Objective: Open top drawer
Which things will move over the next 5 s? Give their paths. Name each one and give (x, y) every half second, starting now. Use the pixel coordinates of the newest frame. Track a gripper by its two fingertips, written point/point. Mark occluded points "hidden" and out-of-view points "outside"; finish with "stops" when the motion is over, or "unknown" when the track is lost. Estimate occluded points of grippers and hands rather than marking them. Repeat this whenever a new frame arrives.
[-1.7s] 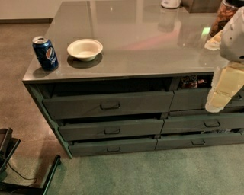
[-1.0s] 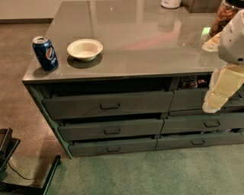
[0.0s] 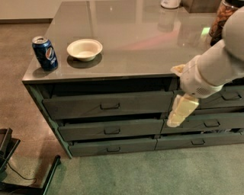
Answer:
robot gripper with yellow fingers: (172, 70)/(171, 125) (156, 79)/(158, 131) (146, 85)/(150, 133) (143, 88)/(147, 134) (142, 89)/(146, 133) (140, 89)/(144, 130) (138, 88)/(141, 126) (136, 89)/(138, 123) (135, 89)/(136, 122) (134, 90)/(136, 119) (134, 92)/(134, 113)

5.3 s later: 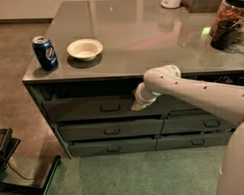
dark grey drawer with metal handle: (108, 104) (108, 105) (108, 106) (109, 108) (109, 109) (109, 110) (109, 111) (109, 112) (109, 112) (110, 112) (110, 117)
robot gripper with yellow fingers: (133, 93)/(133, 109) (133, 93)/(134, 109) (134, 94)/(136, 116) (134, 96)/(139, 127) (135, 98)/(142, 137) (134, 99)/(144, 137) (134, 101)/(148, 139) (135, 101)/(148, 138) (135, 101)/(147, 137) (136, 101)/(149, 137) (141, 104)/(153, 140)

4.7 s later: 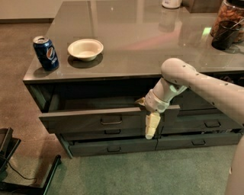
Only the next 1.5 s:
dark grey drawer with metal handle: (109, 112) (110, 119) (110, 121) (110, 121)
robot gripper with yellow fingers: (136, 101)/(149, 137) (143, 106)/(155, 141) (147, 105)/(158, 143) (150, 102)/(160, 143)

